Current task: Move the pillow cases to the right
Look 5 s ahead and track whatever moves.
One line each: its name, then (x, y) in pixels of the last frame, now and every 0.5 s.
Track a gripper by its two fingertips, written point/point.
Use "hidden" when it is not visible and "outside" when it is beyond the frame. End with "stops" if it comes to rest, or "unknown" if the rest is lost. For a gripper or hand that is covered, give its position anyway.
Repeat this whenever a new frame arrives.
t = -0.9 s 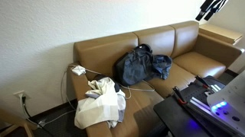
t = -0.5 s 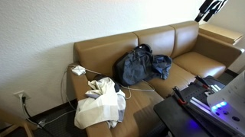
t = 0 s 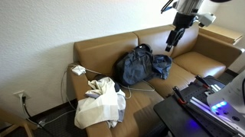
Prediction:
cream and grey checked pillow cases: (101, 104) (101, 104) (101, 104) (101, 104) (101, 104) (101, 104) (100, 104) (101, 101) (100, 95) (103, 84) (107, 76)
gripper: (173, 45)/(167, 51) (159, 54)/(153, 60) (143, 65)/(136, 71) (130, 71)/(123, 79) (129, 76)/(122, 84) (112, 91)/(108, 101) (103, 92)/(101, 102) (101, 93)/(100, 97) (98, 87)/(97, 88) (103, 65)/(102, 66) (109, 62)/(108, 63)

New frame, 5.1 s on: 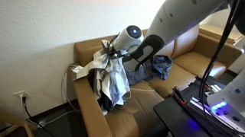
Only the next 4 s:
cream and grey checked pillow cases: (108, 74) (123, 54) (132, 45) (155, 41) (158, 47) (159, 58) (159, 62) (160, 63) (162, 65)
gripper: (112, 54)/(110, 55) (132, 30)/(131, 30) (143, 24)/(141, 24) (168, 21)/(166, 20) (167, 30)/(166, 29) (167, 50)/(166, 49) (170, 56)/(169, 55) (163, 47)/(161, 43) (161, 31)/(154, 25)

